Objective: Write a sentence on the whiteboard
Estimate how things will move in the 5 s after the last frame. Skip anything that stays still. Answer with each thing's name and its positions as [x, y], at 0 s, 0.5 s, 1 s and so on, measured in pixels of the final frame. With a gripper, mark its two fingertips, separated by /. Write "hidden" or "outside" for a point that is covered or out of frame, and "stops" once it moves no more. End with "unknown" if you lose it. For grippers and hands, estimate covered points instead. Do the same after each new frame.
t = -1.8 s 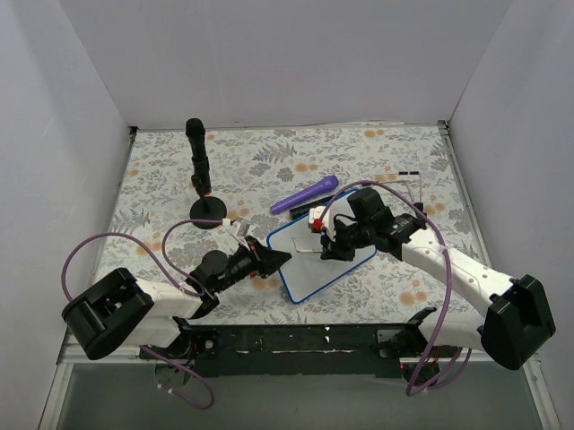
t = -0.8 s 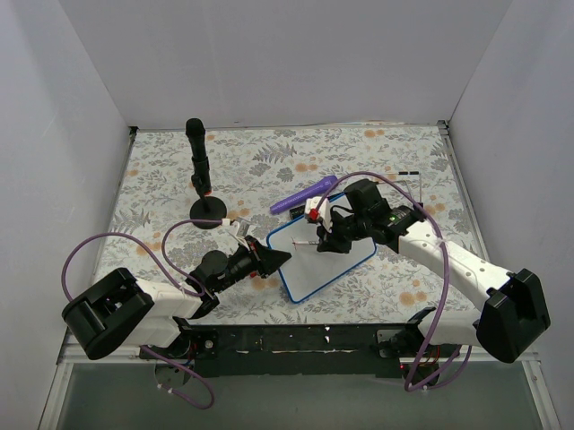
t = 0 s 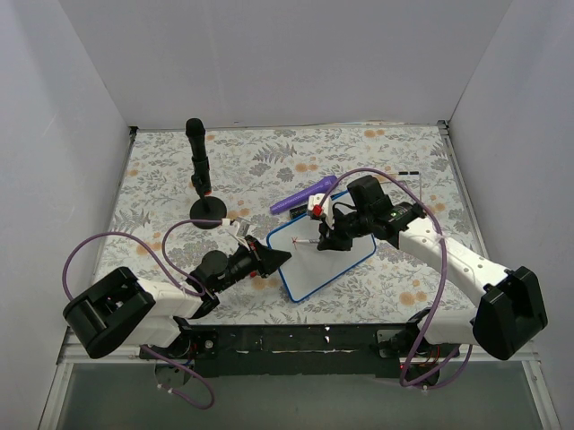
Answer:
white marker pen: [309, 241] [310, 242] [317, 246] [317, 242] [318, 238] [317, 233] [317, 236] [317, 238] [318, 236] [319, 239] [321, 244]
robot's right gripper: [317, 245]/[318, 243] [319, 246]/[319, 244] [324, 250]/[324, 248] [326, 243]/[327, 241] [326, 242]/[326, 240] [325, 237]/[325, 235] [323, 238]/[324, 237] [324, 242]/[324, 241] [325, 242]/[326, 240] [327, 243]/[328, 242] [329, 249]/[329, 247]

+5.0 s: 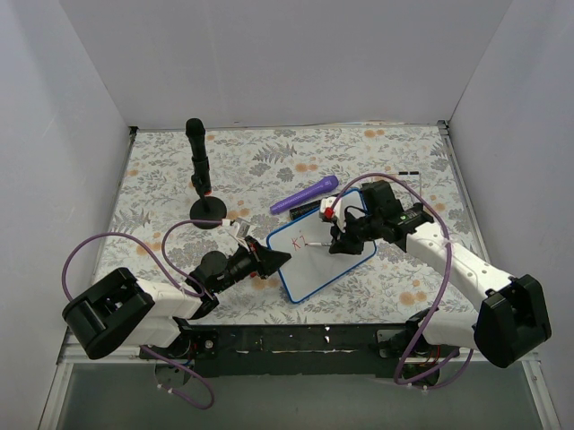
white marker pen: [321, 245] [321, 234] [322, 238] [324, 244] [323, 236] [326, 239] [330, 242] [333, 231] [335, 222] stops
robot's right gripper: [329, 248]/[330, 246] [328, 239]/[329, 237] [330, 242]/[330, 240] [332, 248]/[332, 247] [329, 240]/[330, 238] [332, 238]/[333, 236] [336, 246]/[336, 244] [339, 232]/[340, 230] stops

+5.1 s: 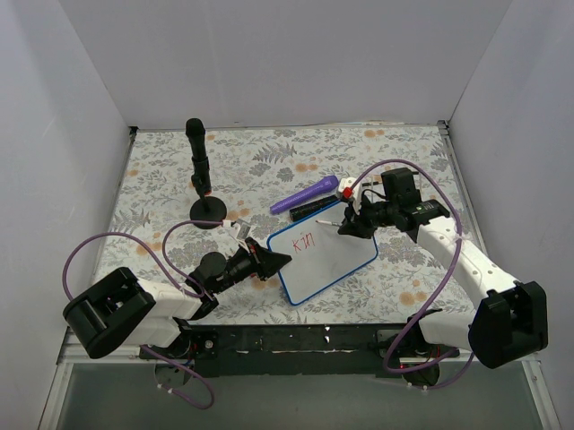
white marker pen: [332, 224] [336, 236] [335, 235] [332, 231] [333, 233] [335, 236] [337, 237] [340, 238] [339, 229] stops
robot's right gripper: [338, 229]/[339, 227] [343, 241]/[343, 240] [343, 239]/[343, 238] [337, 235]/[338, 233] [340, 248]/[341, 246] [342, 241]/[342, 239] [344, 243]/[344, 242] [344, 243]/[345, 241] [347, 233]/[347, 231] stops

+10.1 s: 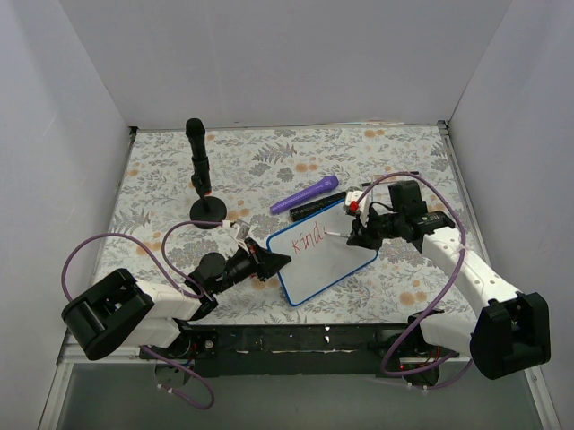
white marker pen: [341, 235] [342, 237] [341, 230] [343, 232] [344, 233] [346, 230] [348, 228] [347, 229] [347, 230] [348, 231] [353, 228]
robot's right gripper: [347, 240]/[347, 238] [348, 241]/[348, 240] [348, 234]/[348, 233] [348, 234]/[349, 233] [351, 242]/[351, 240] [351, 235]/[351, 234] [355, 232]/[356, 230] [354, 231]/[354, 229] [351, 233]/[351, 231] [353, 238]/[353, 236] [358, 233]/[359, 232]

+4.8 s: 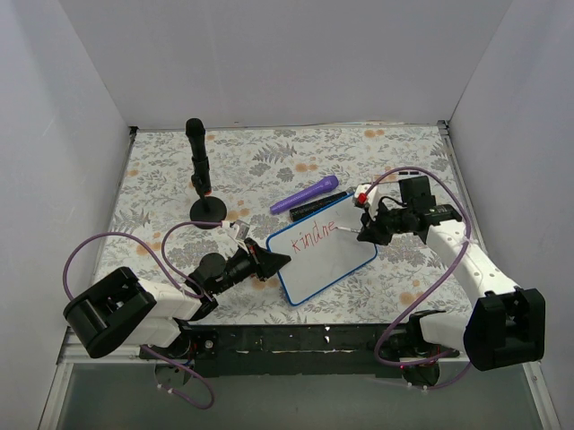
white marker pen: [352, 230] [354, 223] [354, 221] [353, 223] [354, 225] [356, 231] [359, 225] [359, 221] [357, 222] [358, 225] [360, 229]

